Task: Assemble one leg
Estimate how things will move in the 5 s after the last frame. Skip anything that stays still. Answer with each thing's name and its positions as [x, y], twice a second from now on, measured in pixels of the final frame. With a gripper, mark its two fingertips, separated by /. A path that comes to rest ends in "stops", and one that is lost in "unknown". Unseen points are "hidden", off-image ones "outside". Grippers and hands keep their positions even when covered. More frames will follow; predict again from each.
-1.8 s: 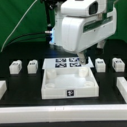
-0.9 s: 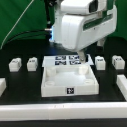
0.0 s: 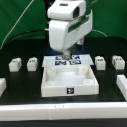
white square tabletop: [69, 80] [69, 80] [69, 80] [69, 80] [69, 80] [69, 80] [66, 79] [67, 80] [74, 83] [88, 87] [94, 89]
gripper: [69, 59]/[79, 51] [67, 59]/[76, 51] [74, 60]/[77, 53] [72, 67]/[73, 59] [73, 72]/[73, 63] [73, 70]/[73, 65] [73, 68]/[73, 67] [73, 68]/[73, 67] [83, 72]/[83, 71] [95, 77]/[95, 76] [98, 78]/[97, 77]

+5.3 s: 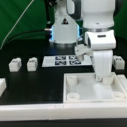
gripper: [98, 79]/[97, 77] [100, 82]/[96, 74] [100, 81]/[97, 72] [97, 64]/[96, 58] [93, 63]/[97, 57] [87, 62]/[102, 58] [96, 60]/[114, 58] [114, 58]/outside [113, 58]/outside [109, 58]/outside [113, 59]/outside

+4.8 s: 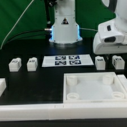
white table leg with tags: [118, 63] [118, 63] [118, 63] [118, 63] [118, 63] [118, 62] [110, 50] [107, 44] [106, 46] [109, 43] [110, 42]
gripper: [111, 59]/outside [112, 59]/outside [112, 62]/outside [111, 65]/outside [113, 65]/[126, 64] [116, 65]/[124, 64] [107, 51]/[116, 51] [101, 42]/[110, 42] [103, 45]/[112, 44] [103, 40]/[113, 38] [105, 37]/[116, 35]

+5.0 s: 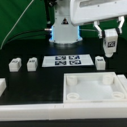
white square tabletop: [94, 90] [94, 90] [94, 90] [94, 90] [94, 90] [94, 90] [94, 90] [94, 90] [94, 89] [94, 88] [94, 87]
white table leg with tags: [110, 42] [106, 49] [115, 56] [111, 59] [114, 64] [116, 70] [117, 75] [118, 77] [119, 79] [120, 80] [119, 81]
gripper: [105, 37]/[116, 35] [101, 44]/[112, 42] [109, 49]/[121, 48] [106, 51]/[119, 50] [107, 58]/[119, 57] [112, 64]/[123, 62] [112, 68]/[124, 66] [113, 69]/[125, 68] [116, 72]/outside [116, 74]/outside [114, 74]/[125, 72]

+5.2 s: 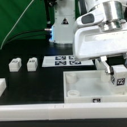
gripper: [113, 74]/[125, 72] [105, 76]/outside [100, 63]/[126, 59] [100, 61]/[125, 56] [102, 61]/[126, 53] [106, 65]/outside [105, 70]/outside [105, 70]/outside [106, 71]/outside [112, 74]/[123, 72] [113, 73]/[125, 72]

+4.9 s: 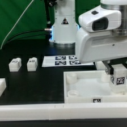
gripper: [113, 74]/[124, 72] [113, 73]/[125, 74] [116, 71]/[126, 75] [113, 70]/outside [106, 73]/outside [108, 76]/outside [109, 78]/outside [114, 76]/[124, 73] [113, 75]/[125, 75] [114, 74]/[125, 77] [115, 74]/[123, 78]

